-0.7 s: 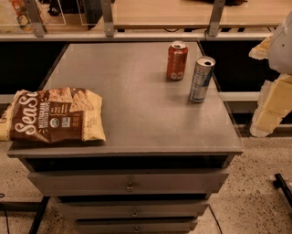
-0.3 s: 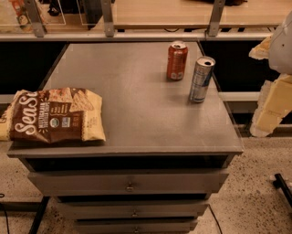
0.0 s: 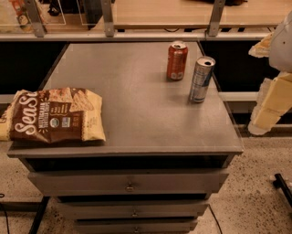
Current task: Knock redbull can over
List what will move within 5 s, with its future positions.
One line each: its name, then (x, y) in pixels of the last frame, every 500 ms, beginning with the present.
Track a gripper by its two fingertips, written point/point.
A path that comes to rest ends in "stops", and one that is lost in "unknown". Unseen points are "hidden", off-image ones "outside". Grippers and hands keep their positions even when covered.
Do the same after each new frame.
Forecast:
robot gripper: (255, 131)/(250, 52) (243, 126)/(248, 53) (236, 127)/(251, 57) (230, 125)/(253, 56) (219, 109)/(244, 48) (204, 84)/(235, 37) (201, 76)/(235, 37) (198, 81)/(231, 43) (194, 85)/(226, 48) (190, 89)/(220, 52) (182, 93)/(212, 55)

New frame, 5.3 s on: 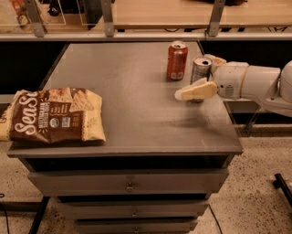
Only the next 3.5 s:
silver and blue Red Bull can: (200, 80) (193, 79) (185, 78) (185, 83) (184, 92) (189, 99) (198, 112) (203, 125)
robot gripper: (177, 95)/(206, 57) (173, 89)/(196, 61) (172, 80)/(183, 64) (169, 88)/(181, 68) (168, 99)/(180, 78) (172, 109)/(183, 87) (181, 120)/(188, 99) (185, 130)/(191, 110)

